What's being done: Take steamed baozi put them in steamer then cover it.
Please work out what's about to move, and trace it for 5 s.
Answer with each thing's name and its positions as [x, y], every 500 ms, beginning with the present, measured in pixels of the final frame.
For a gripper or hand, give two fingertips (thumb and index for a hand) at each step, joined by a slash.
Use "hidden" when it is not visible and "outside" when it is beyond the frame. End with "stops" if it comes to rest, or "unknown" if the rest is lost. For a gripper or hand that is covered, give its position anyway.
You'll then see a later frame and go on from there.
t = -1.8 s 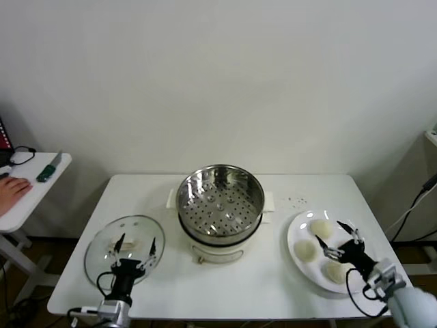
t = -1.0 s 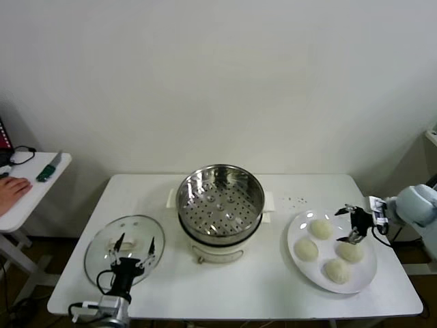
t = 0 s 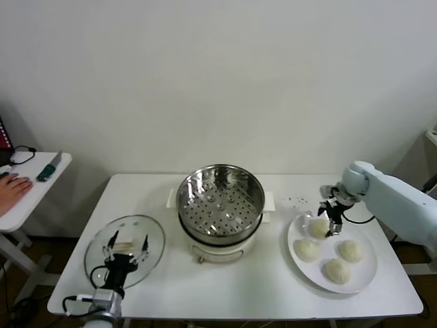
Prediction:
white baozi: [319, 229] [318, 229] [318, 226] [294, 187] [259, 168] [230, 175] [221, 184] [221, 186] stops
robot's left gripper: [119, 244]/[147, 248] [116, 244]/[144, 248] [115, 247]/[143, 250] [114, 250]/[143, 253] [112, 252]/[141, 255] [108, 254]/[137, 256] [107, 257]/[136, 259] [107, 259]/[136, 261] [109, 255]/[138, 258] stops
robot's right gripper: [321, 226]/[328, 247] [321, 230]/[327, 248] [317, 222]/[323, 238] [288, 179]/[301, 194] [242, 168]/[261, 176] [215, 184]/[235, 187] [214, 196]/[236, 197] [213, 190]/[237, 193] [251, 170]/[270, 187] [303, 204]/[310, 228] [314, 240]/[320, 264]

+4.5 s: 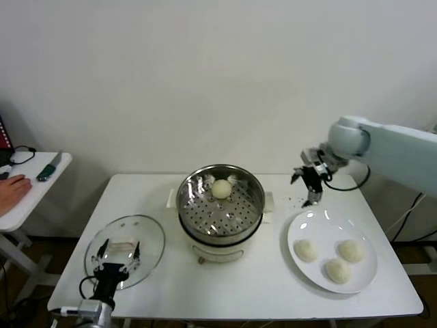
white baozi: [306, 250] [306, 250] [306, 250] [305, 250] [306, 236] [280, 199] [239, 176] [210, 193] [203, 206] stops
robot's left gripper: [110, 253]/[139, 255] [109, 255]/[138, 256] [108, 258]/[138, 259] [109, 257]/[138, 259] [109, 258]/[139, 259] [115, 252]/[145, 254] stops
robot's right gripper: [303, 204]/[310, 228] [314, 240]/[320, 264] [309, 248]/[313, 271] [306, 250]/[310, 270] [307, 235]/[311, 253] [286, 184]/[289, 202] [234, 177]/[237, 196] [209, 195]/[212, 214] [206, 203]/[211, 225] [225, 187]/[232, 209] [285, 196]/[294, 220]

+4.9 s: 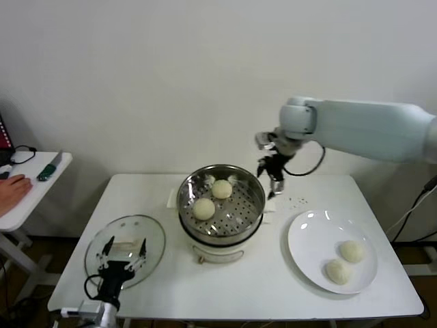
white baozi: [337, 271] [337, 271] [337, 271] [337, 271] [337, 270] [334, 254] [312, 207] [274, 192] [235, 206] [230, 216] [226, 223]
robot's left gripper: [115, 250]/[146, 252] [114, 252]/[144, 254] [113, 256]/[144, 258] [114, 258]/[144, 260] [115, 257]/[145, 259] [115, 257]/[145, 258] [118, 258]/[148, 260] [117, 256]/[147, 259] [116, 253]/[147, 256] stops
robot's right gripper: [273, 190]/[282, 213] [321, 233]/[332, 258] [338, 261]/[350, 286] [337, 265]/[348, 291] [336, 269]/[345, 290] [333, 257]/[342, 277] [305, 197]/[322, 212] [256, 180]/[277, 187] [225, 214]/[247, 215] [217, 229]/[240, 229] [216, 215]/[243, 217]

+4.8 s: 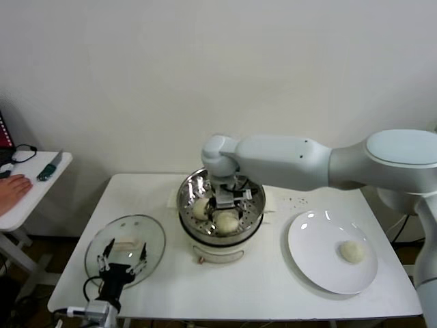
white baozi: [351, 251] [351, 251] [351, 251] [351, 251] [351, 251] [350, 251] [350, 247] [334, 215] [287, 168] [246, 172] [241, 196]
robot's right gripper: [215, 224]/[241, 224] [233, 188]/[256, 201] [295, 194]/[306, 217] [334, 233]/[342, 257] [350, 248]/[358, 272] [350, 249]/[358, 272] [351, 250]/[357, 269] [334, 211]/[337, 229] [287, 168]/[290, 186] [250, 174]/[254, 192] [246, 196]/[250, 214]

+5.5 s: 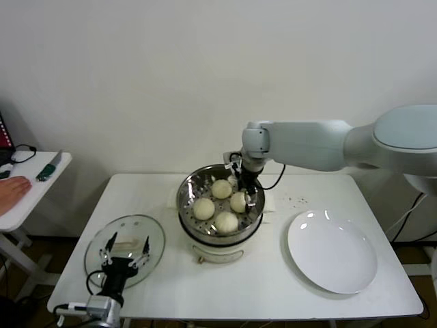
robot's left gripper: [118, 246]/[148, 250] [118, 247]/[148, 251] [114, 242]/[145, 245] [112, 238]/[144, 242] [101, 234]/[131, 243] [106, 238]/[123, 255] [116, 242]/[126, 260] [117, 238]/[124, 255] [117, 234]/[123, 250] [118, 232]/[124, 245] [120, 237]/[122, 241]
robot's right gripper: [244, 196]/[250, 217] [249, 185]/[254, 207] [252, 168]/[252, 192] [272, 158]/[259, 179] [299, 173]/[277, 186] [317, 206]/[293, 214] [328, 221]/[303, 227] [330, 228]/[305, 234] [328, 229]/[304, 235] [324, 235]/[300, 242] [322, 237]/[298, 244]

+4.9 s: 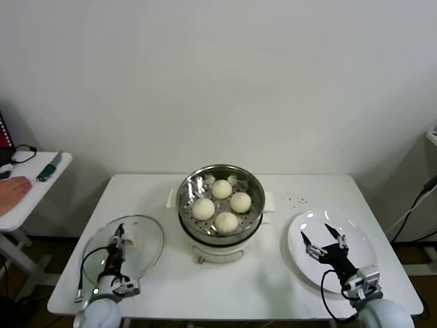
round glass lid: [123, 251] [116, 245] [89, 226] [109, 201] [161, 185] [203, 189] [218, 194] [223, 198] stops
human hand: [1, 182]/[25, 177] [1, 182]/[25, 177] [1, 182]/[25, 176] [1, 181]/[24, 176] [1, 179]/[16, 174] stops
robot's left gripper: [120, 236]/[122, 242] [114, 232]/[115, 234] [85, 211]/[87, 213] [101, 185]/[102, 187] [156, 168]/[156, 170] [198, 171]/[198, 173] [218, 180]/[219, 182] [223, 182]/[223, 184] [217, 184]/[217, 186] [218, 186]/[218, 188] [217, 182]/[218, 190]
robot's right gripper: [322, 237]/[298, 244] [324, 235]/[300, 242] [324, 227]/[300, 236] [320, 219]/[298, 229] [321, 218]/[299, 228] [331, 222]/[309, 232] [333, 225]/[311, 234] [334, 226]/[311, 235] stops

